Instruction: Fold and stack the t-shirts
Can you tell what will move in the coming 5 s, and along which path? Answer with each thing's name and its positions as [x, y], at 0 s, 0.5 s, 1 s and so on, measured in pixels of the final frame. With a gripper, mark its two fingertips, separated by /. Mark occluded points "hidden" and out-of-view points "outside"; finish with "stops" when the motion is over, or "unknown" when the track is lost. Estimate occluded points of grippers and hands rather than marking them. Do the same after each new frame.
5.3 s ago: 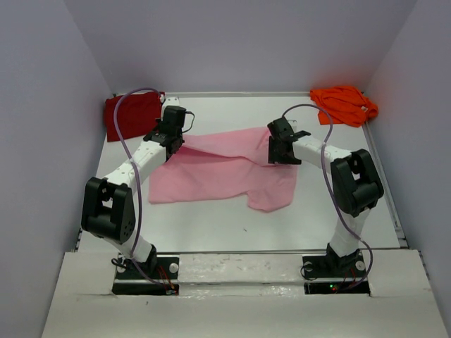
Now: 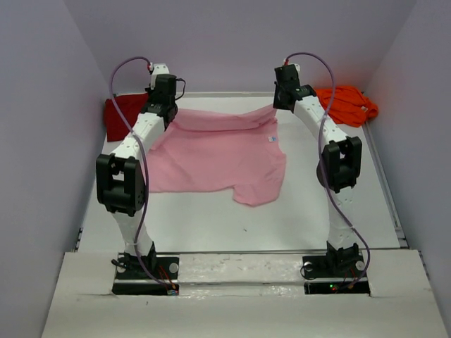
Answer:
pink t-shirt: [220, 155] [222, 157] [224, 158] [226, 160] [228, 161] [230, 163] [232, 165] [234, 166] [236, 168] [238, 170] [240, 171]
left gripper: [172, 120]/[175, 118] [173, 122]/[176, 120] [173, 124]/[177, 122] [174, 126]/[178, 124] [174, 128]/[179, 126] [175, 131]/[180, 128] [176, 133]/[181, 131] [176, 135]/[182, 133] [177, 137]/[183, 135] [177, 139]/[184, 137] [178, 141]/[185, 139]
right gripper: [275, 107]/[278, 109] [274, 109]/[278, 111] [273, 111]/[278, 113] [272, 113]/[278, 116] [271, 115]/[279, 118] [270, 117]/[279, 120] [269, 119]/[279, 122] [268, 121]/[279, 124] [267, 124]/[279, 126] [266, 126]/[280, 128] [265, 128]/[280, 130]

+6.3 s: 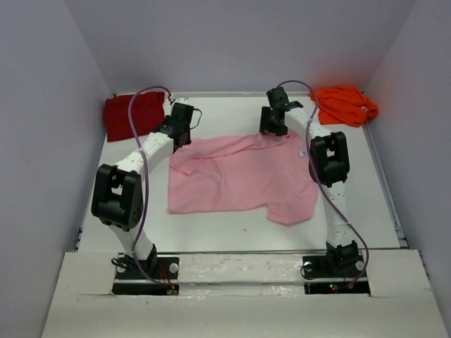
pink t-shirt: [245, 175] [245, 175] [245, 175] [245, 175] [246, 175] [246, 175] [246, 175] [246, 174] [246, 174] [249, 176] [252, 182]
left gripper: [180, 147]/[188, 145] [180, 147]/[188, 145] [180, 147]/[188, 145] [180, 148]/[188, 146] [180, 148]/[188, 146] [180, 148]/[188, 146] [180, 148]/[189, 146] [181, 149]/[189, 146] [182, 149]/[190, 146] [184, 150]/[191, 147] [188, 152]/[194, 150]
right gripper: [262, 133]/[280, 136] [262, 132]/[278, 134] [263, 132]/[273, 133] [265, 132]/[272, 133] [265, 130]/[275, 131] [265, 129]/[275, 130] [264, 130]/[272, 131] [265, 130]/[270, 130] [269, 126]/[274, 127] [277, 131]/[282, 132] [286, 147]/[291, 148]

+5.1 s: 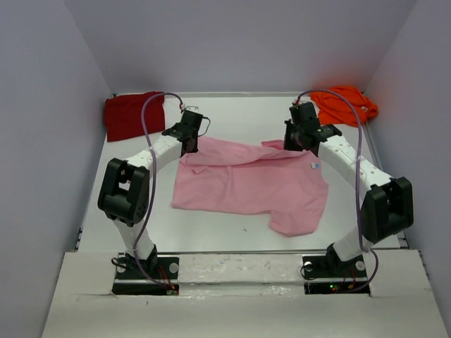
left gripper: [190, 153]/[195, 151] [193, 158]/[198, 157] [193, 156]/[198, 155] [191, 153]/[197, 151] [191, 154]/[197, 153] [192, 155]/[197, 154] [193, 158]/[198, 157] [194, 161]/[199, 160] [194, 161]/[199, 161] [194, 161]/[199, 161] [191, 152]/[196, 150]

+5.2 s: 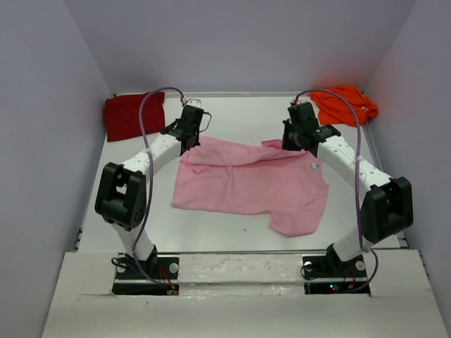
left gripper: [190, 149]/[195, 146] [192, 153]/[197, 151] [192, 153]/[197, 152] [192, 154]/[197, 153] [192, 155]/[197, 154] [192, 156]/[197, 155] [192, 156]/[197, 155] stops

